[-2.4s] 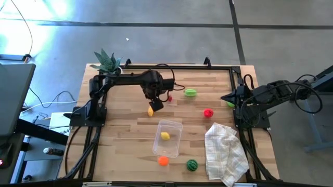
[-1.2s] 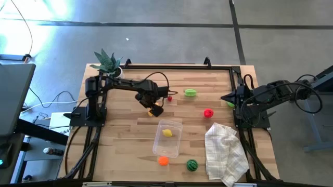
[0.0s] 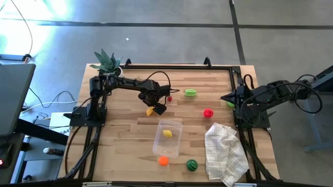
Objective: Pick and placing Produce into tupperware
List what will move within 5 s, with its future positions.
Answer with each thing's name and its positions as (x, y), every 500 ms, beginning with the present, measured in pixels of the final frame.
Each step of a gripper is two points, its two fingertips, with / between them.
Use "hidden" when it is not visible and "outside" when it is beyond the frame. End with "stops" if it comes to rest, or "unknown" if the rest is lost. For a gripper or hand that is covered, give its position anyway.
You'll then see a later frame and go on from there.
yellow banana: (152, 109) (152, 109) (151, 109) (151, 109) (151, 109) (150, 109) (151, 108) (157, 104) (171, 100) (170, 121) (169, 140)
robot's left gripper: (150, 106)/(155, 111) (150, 108)/(155, 112) (150, 107)/(154, 112) (150, 107)/(154, 112) (150, 107)/(153, 111) (150, 108)/(153, 112) (150, 108)/(153, 111) (158, 103)/(160, 106) (174, 99)/(175, 104) (179, 120)/(178, 126) (173, 137)/(172, 142)

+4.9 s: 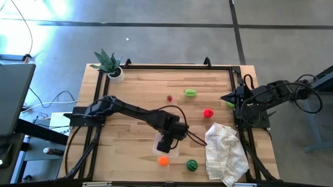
robot's left gripper: (173, 135)/(171, 140) (170, 140)/(169, 145) (168, 141)/(166, 146) (168, 140)/(166, 146) (168, 140)/(166, 146) (170, 134)/(167, 142) (171, 112)/(171, 119) (174, 87)/(170, 93) (170, 91)/(164, 94) (172, 93)/(166, 96) (173, 96)/(167, 99)

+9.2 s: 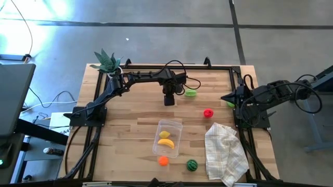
robot's left gripper: (169, 96)/(169, 99) (172, 97)/(172, 100) (176, 96)/(175, 100) (175, 112)/(172, 115) (178, 124)/(175, 127) (177, 128)/(174, 132) (175, 132)/(172, 135) (176, 132)/(174, 135) (178, 132)/(175, 135) stops

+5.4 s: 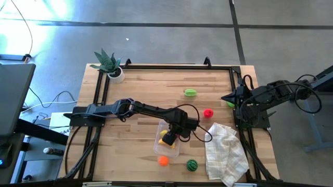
robot's left gripper: (177, 131)/(173, 137) (175, 130)/(173, 135) (170, 123)/(168, 130) (179, 111)/(177, 117) (166, 121)/(165, 129) (155, 143)/(157, 151) (150, 157)/(153, 165) (157, 163)/(163, 167) (158, 165)/(164, 169) (161, 163)/(166, 167) (162, 160)/(167, 165)

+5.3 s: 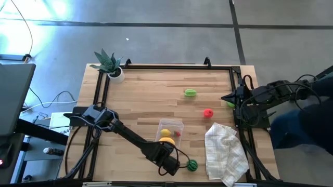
robot's left gripper: (163, 160)/(168, 164) (162, 158)/(167, 162) (162, 158)/(168, 162) (162, 156)/(167, 160) (159, 156)/(167, 163) (159, 160)/(167, 167) (156, 163)/(164, 170) (153, 165)/(160, 173) stops

